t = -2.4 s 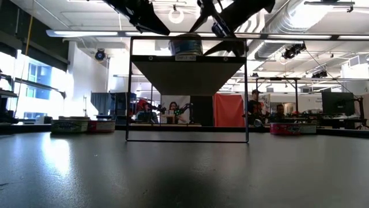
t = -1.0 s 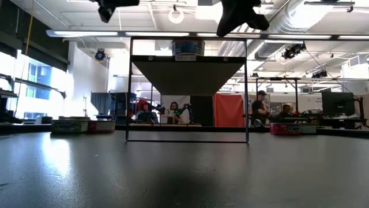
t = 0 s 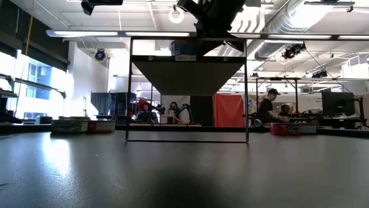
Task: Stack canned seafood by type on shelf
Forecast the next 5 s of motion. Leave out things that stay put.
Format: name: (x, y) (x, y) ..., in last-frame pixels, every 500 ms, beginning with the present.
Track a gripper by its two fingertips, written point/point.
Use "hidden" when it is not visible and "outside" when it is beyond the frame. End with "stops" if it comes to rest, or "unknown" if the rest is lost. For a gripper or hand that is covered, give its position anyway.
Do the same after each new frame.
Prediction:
right gripper: (188, 51)/(199, 55) (201, 35)/(207, 38) (226, 29)/(229, 32) (268, 40)/(272, 42) outside outside outside outside outside outside outside

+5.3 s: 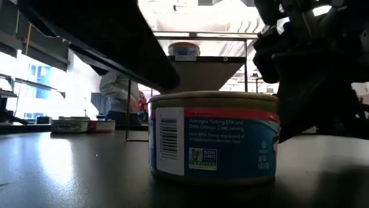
blue tuna can: (214, 138) (212, 137) (216, 129) (227, 117) (220, 117) (208, 117) (210, 117) (212, 117) (211, 117) (208, 116) (206, 116)
left gripper: (177, 84)/(165, 90) (183, 95)/(165, 100) (187, 115)/(170, 119) (153, 151)/(144, 156) (97, 129)/(83, 135) (164, 95)/(153, 102) (169, 77)/(159, 82) (174, 59)/(165, 62) (175, 71)/(168, 73) (176, 89)/(171, 92) (176, 101)/(171, 103)
right gripper: (274, 139)/(279, 143) (261, 124)/(267, 129) (239, 71)/(244, 76) (245, 18)/(249, 20) (324, 39)/(333, 41) outside outside (213, 80)/(217, 83) (222, 84)/(226, 87) (234, 89)/(238, 93) (239, 92)/(243, 97)

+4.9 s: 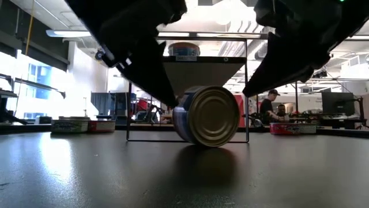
blue tuna can: (184, 50) (184, 50) (178, 50) (175, 50) stops
blue tuna can: (206, 116) (204, 116) (208, 116) (208, 116) (224, 115) (241, 114) (232, 114) (212, 114) (201, 114) (205, 114) (156, 23)
black metal shelf: (187, 90) (187, 90) (175, 90) (168, 89) stops
left gripper: (177, 105)/(173, 107) (171, 84)/(165, 88) (192, 99)/(187, 102) (189, 101)/(184, 104) (170, 95)/(164, 99) (147, 79)/(140, 83) (33, 85)/(24, 89) outside outside outside outside
right gripper: (243, 92)/(247, 97) (224, 90)/(229, 95) (211, 88)/(218, 95) (225, 92)/(232, 99) (236, 61)/(242, 66) (249, 21)/(254, 24) outside (220, 49)/(237, 66) (192, 65)/(215, 81) (195, 104)/(229, 100) outside

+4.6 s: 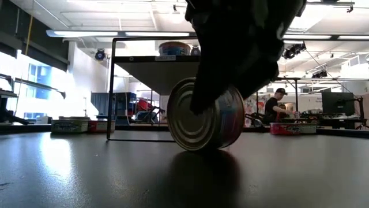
blue tuna can: (206, 114) (144, 0) (161, 2) (167, 8) (174, 15) (178, 20) (177, 20) (177, 31) (175, 32) stops
right gripper: (195, 112)/(232, 104) outside outside outside outside (184, 28)/(179, 8) (178, 21)/(176, 12) (178, 34)/(176, 27) (177, 35)/(175, 28) stops

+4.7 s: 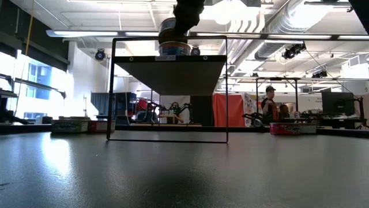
green albacore tuna can: (69, 126) (69, 126) (69, 126) (69, 126) (69, 126) (69, 126) (69, 126) (69, 126) (69, 126) (57, 126) (35, 127)
left gripper: outside outside outside outside outside outside (71, 58)/(67, 58) (69, 104)/(66, 104) (69, 117)/(65, 117) (56, 120)/(52, 120) (27, 118)/(24, 118)
right gripper: (176, 35)/(174, 28) (175, 38)/(173, 31) (174, 26)/(169, 20) (173, 15)/(166, 10) (170, 4)/(167, 2) (196, 5)/(193, 3) (248, 16)/(245, 14) (283, 32)/(280, 30) (271, 33)/(268, 31) (269, 27)/(265, 25) (270, 27)/(266, 24)

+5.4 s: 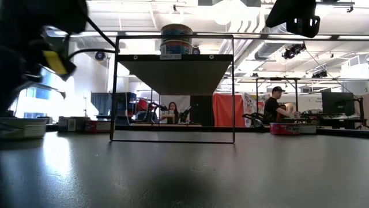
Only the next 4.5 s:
green albacore tuna can: (17, 128) (0, 131) (15, 135) (89, 138) (119, 138) (123, 138) stops
left gripper: (1, 116)/(0, 117) outside outside (92, 117)/(80, 117) (115, 111)/(106, 113) (126, 109)/(119, 112) (153, 104)/(146, 106) outside outside outside
right gripper: (270, 27)/(266, 25) (268, 28)/(264, 26) (268, 27)/(264, 25) outside outside outside outside outside (242, 6)/(239, 4) outside

